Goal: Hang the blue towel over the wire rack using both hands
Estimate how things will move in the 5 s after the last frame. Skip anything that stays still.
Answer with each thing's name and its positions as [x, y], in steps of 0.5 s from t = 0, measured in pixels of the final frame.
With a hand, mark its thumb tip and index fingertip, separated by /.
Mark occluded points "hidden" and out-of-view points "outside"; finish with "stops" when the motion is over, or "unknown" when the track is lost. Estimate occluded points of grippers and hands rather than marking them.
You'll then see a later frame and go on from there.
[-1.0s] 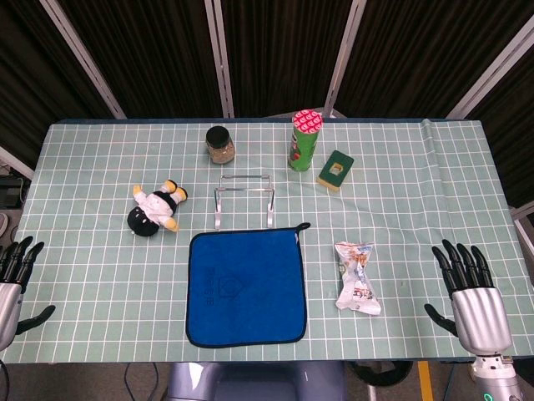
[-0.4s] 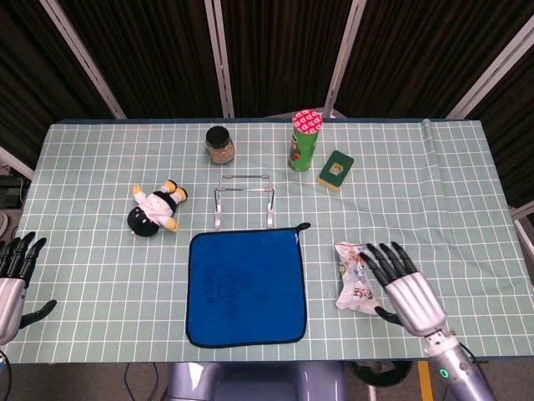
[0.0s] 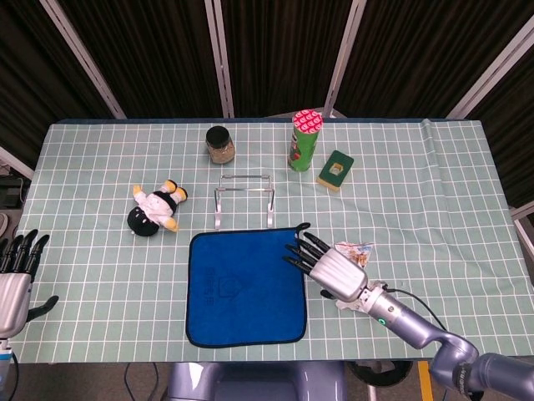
left robot hand: [57, 297]/[48, 236] [61, 297]/[55, 236] [61, 296]/[54, 235] [62, 296]/[54, 235] [62, 296]/[54, 235] [63, 295]/[56, 234] [67, 294]/[63, 233] [143, 284]/[161, 250] [183, 292]/[206, 268] [188, 290]/[210, 268] [195, 288]/[215, 269]
right robot hand: [322, 292]/[284, 258] [305, 288]/[266, 263] [302, 287]/[264, 263] [299, 287]/[262, 261] [290, 284]/[260, 264] [285, 283]/[267, 269] [282, 283]/[272, 272] [278, 282]/[272, 272] [279, 281]/[270, 268] stops

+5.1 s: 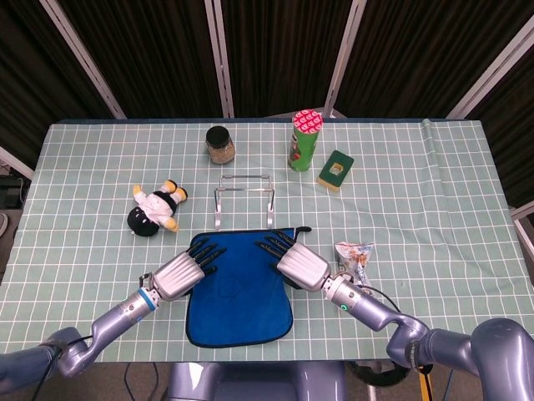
blue towel: [239, 287] [241, 286] [243, 286] [244, 279] [246, 267] [239, 228] [229, 191] [227, 180] [236, 194] [239, 202] [238, 207]
left robot hand: [196, 287]/[216, 269] [201, 286]/[219, 269] [205, 285]/[221, 272] [204, 273]/[217, 262] [200, 254]/[211, 242] [186, 214]/[194, 200] [173, 178]/[181, 162] [171, 168]/[178, 152] [179, 183]/[185, 170] [184, 193]/[190, 180] [185, 198]/[192, 184]
right robot hand: [282, 278]/[271, 265] [283, 278]/[272, 266] [283, 277]/[273, 266] [284, 269]/[275, 258] [287, 254]/[278, 244] [284, 215]/[277, 205] [280, 180]/[276, 168] [281, 169]/[278, 157] [292, 179]/[289, 168] [293, 188]/[292, 177] [290, 200]/[295, 185]

